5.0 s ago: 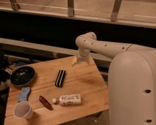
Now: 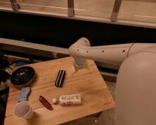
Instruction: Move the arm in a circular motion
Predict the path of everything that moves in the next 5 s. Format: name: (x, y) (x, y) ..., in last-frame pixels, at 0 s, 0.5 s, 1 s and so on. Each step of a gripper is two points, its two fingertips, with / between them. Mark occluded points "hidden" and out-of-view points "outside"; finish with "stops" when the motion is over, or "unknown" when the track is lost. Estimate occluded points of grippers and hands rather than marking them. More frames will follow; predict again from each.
robot's right gripper: (73, 75)/(88, 69) (73, 76)/(88, 69) (75, 77)/(89, 69) (73, 78)/(87, 70) (74, 79)/(88, 70) (74, 81)/(87, 71) (72, 73)/(84, 65) (76, 60)/(88, 53) (77, 62)/(89, 54) (77, 71)/(88, 61) (73, 73)/(84, 62)

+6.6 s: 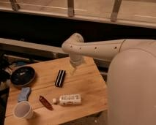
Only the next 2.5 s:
robot's right gripper: (72, 74)/(84, 64) (75, 64)/(87, 55) (86, 61)/(99, 53) (85, 68)/(98, 58) (79, 73)/(92, 62) (77, 78)/(89, 66)

